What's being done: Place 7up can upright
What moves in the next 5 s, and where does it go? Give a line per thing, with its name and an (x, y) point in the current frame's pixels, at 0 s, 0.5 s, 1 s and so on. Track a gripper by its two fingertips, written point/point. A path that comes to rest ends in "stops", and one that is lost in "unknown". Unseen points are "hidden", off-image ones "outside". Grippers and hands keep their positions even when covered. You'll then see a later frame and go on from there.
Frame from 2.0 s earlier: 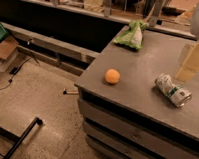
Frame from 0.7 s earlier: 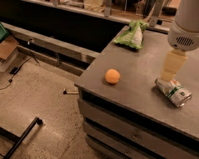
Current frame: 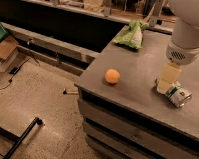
silver and green 7up can: (173, 90) (173, 90) (173, 90) (172, 85) (168, 69) (165, 65) (163, 66) (164, 65) (160, 65) (159, 63) (159, 58)
robot gripper with tan fingers: (161, 92)/(174, 73) (158, 95)/(174, 76) (156, 98)/(174, 79) (158, 89)/(167, 79) (154, 75)/(161, 65) (151, 72)/(158, 61) (149, 72)/(156, 61) (153, 67)/(158, 56) (150, 64)/(155, 54) (149, 62)/(154, 53) (149, 58)/(154, 48)

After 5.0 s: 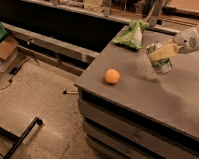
silver and green 7up can: (159, 58) (158, 53) (156, 53) (158, 57) (160, 59) (159, 60) (156, 61) (156, 61) (156, 61) (155, 61) (154, 63)
robot gripper with tan fingers: (149, 58)/(154, 48) (148, 53)/(153, 44) (147, 52)/(152, 43) (150, 55)/(155, 46) (153, 57)/(159, 48) (153, 58)/(159, 49) (149, 59)/(156, 50) (149, 59)/(157, 50) (148, 61)/(157, 51) (147, 61)/(156, 50) (149, 66)/(157, 49)

